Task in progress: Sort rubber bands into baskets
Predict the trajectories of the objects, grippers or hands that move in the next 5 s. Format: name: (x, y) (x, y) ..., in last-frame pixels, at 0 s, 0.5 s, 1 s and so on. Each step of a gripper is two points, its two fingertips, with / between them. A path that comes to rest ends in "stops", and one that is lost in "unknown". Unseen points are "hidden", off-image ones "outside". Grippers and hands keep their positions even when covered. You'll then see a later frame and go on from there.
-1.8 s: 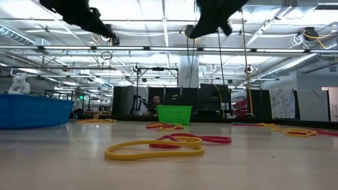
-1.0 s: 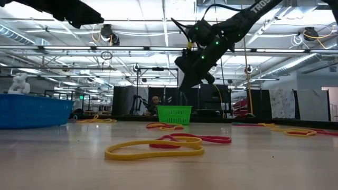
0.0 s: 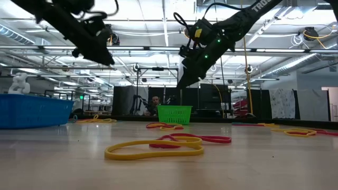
green rubber band: (72, 120) (72, 120) (72, 120) (72, 120) (73, 120) (79, 115) (100, 98) (134, 75) (141, 77) (141, 80) (145, 83)
robot's left gripper: (109, 65)/(114, 64) (88, 102)/(93, 103) (76, 114)/(81, 116) (76, 116)/(81, 118) (77, 121)/(81, 123) (86, 114)/(86, 115) (106, 85)/(106, 85) (134, 61)/(134, 61) (144, 65)/(144, 65) (145, 65)/(145, 65) (147, 62)/(147, 62)
robot's right gripper: (176, 88)/(178, 88) (171, 83)/(173, 83) (173, 85)/(174, 85) (171, 84)/(172, 85) (173, 78)/(174, 78) (174, 74)/(174, 75) (171, 71)/(171, 72) (155, 60)/(156, 61) (147, 53)/(147, 57) (148, 60)/(150, 63) (148, 65)/(149, 67)

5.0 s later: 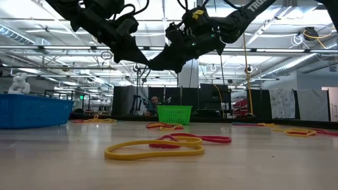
green rubber band: (145, 83) (152, 87) (159, 95) (167, 103) (172, 114) hidden hidden hidden hidden hidden hidden
green rubber band: (242, 123) (242, 123) (242, 123) (242, 123) (242, 123) (242, 123) (242, 123) (242, 123) (241, 123) (242, 123) (210, 101)
robot's left gripper: (147, 62)/(147, 62) (142, 69)/(143, 67) (127, 78)/(129, 79) (143, 57)/(142, 54) (145, 47)/(141, 44) (147, 54)/(144, 51) stops
robot's right gripper: (148, 65)/(149, 67) (153, 69)/(153, 69) (167, 73)/(167, 73) (170, 92)/(170, 92) (176, 97)/(177, 97) (198, 89)/(199, 90) (225, 115)/(228, 115) (228, 123)/(231, 123) (235, 125)/(237, 125) (242, 127)/(242, 127) (205, 101)/(205, 101)

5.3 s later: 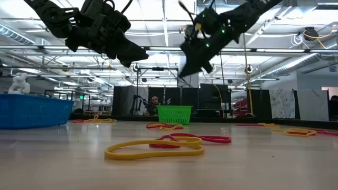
green rubber band: (186, 84) (167, 96) (170, 104) hidden hidden hidden hidden hidden hidden hidden hidden
green rubber band: (171, 125) (171, 125) (171, 125) (171, 125) (171, 125) (171, 125) (171, 125) (171, 125) (171, 124) (174, 123) (173, 110)
robot's left gripper: (147, 56)/(144, 52) (147, 56)/(144, 52) (147, 56)/(144, 53) (147, 57)/(144, 53) (145, 61)/(142, 57) (131, 91)/(130, 91) (122, 96)/(124, 97) (119, 104)/(122, 105) stops
robot's right gripper: (179, 77)/(179, 77) (171, 84)/(171, 84) (174, 98)/(174, 98) (173, 97)/(175, 98) (171, 82)/(174, 83) (176, 83)/(178, 84) (160, 89)/(161, 90) (165, 100)/(165, 100) (170, 126)/(171, 124) (179, 128)/(180, 127) (171, 102)/(171, 102)

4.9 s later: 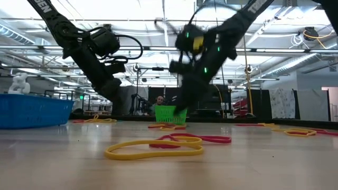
green rubber band: (174, 119) (172, 75) (174, 86) (175, 96) (177, 105) (177, 113) hidden hidden hidden hidden hidden
green rubber band: (116, 121) (116, 121) (116, 121) (116, 121) (116, 121) (116, 121) (116, 121) (118, 119) (127, 107) (153, 95) (167, 100)
robot's left gripper: (120, 104)/(122, 105) (120, 104)/(122, 106) (120, 104)/(122, 106) (120, 104)/(122, 105) (121, 94)/(124, 94) (118, 111)/(122, 112) (116, 121)/(120, 122) (117, 123)/(118, 123) (132, 100)/(132, 100) (162, 76)/(162, 76) (172, 94)/(172, 94)
robot's right gripper: (174, 114)/(174, 114) (165, 64)/(165, 64) (167, 64)/(167, 64) (171, 86)/(171, 86) (177, 95)/(178, 95) (173, 87)/(175, 87) (177, 66)/(179, 67) (178, 62)/(180, 63) (179, 63)/(180, 63) (206, 86)/(206, 86) (211, 88)/(211, 88)

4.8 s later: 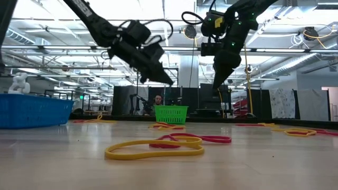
green rubber band: (167, 95) (166, 107) hidden hidden hidden hidden hidden hidden hidden hidden hidden
yellow rubber band: (97, 119) (97, 119) (97, 119) (97, 119) (97, 119) (97, 119) (96, 119) (96, 120) (96, 120) (103, 107) (95, 84)
robot's left gripper: (172, 83)/(172, 83) (169, 95)/(170, 95) (157, 88)/(160, 86) (105, 77)/(108, 77) (110, 73)/(112, 73) (102, 80)/(106, 81) (97, 110)/(102, 110) (98, 118)/(103, 118) (99, 119)/(101, 120) (112, 98)/(112, 98) (107, 57)/(107, 57)
robot's right gripper: (214, 90)/(214, 90) (210, 88)/(210, 88) (207, 87)/(207, 87) (206, 86)/(207, 87) (200, 83)/(201, 84) (208, 83)/(210, 84) (200, 77)/(200, 79) stops

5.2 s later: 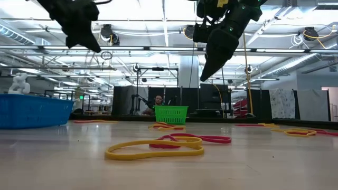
yellow rubber band: (87, 74) (54, 72) (41, 77) (33, 83) (30, 96) hidden hidden hidden hidden hidden hidden
yellow rubber band: (294, 132) (294, 132) (294, 132) (294, 132) (294, 132) (294, 132) (294, 132) (294, 132) (294, 132) (294, 132) (248, 112)
robot's left gripper: (99, 51)/(99, 51) (75, 39)/(75, 39) (42, 59)/(42, 59) (36, 62)/(36, 62) (48, 61)/(48, 60) (54, 65)/(53, 63) (98, 47)/(98, 45) (126, 33)/(124, 31) (125, 38)/(124, 36) (125, 38)/(124, 36) (129, 22)/(128, 19)
robot's right gripper: (202, 80)/(202, 81) (202, 80)/(202, 81) (202, 80)/(202, 81) (201, 79)/(201, 80) (201, 79)/(201, 80) (201, 79)/(201, 80) (235, 91)/(235, 92) (291, 112)/(289, 112) (290, 128)/(291, 127) (295, 132)/(295, 132) (249, 111)/(249, 111)

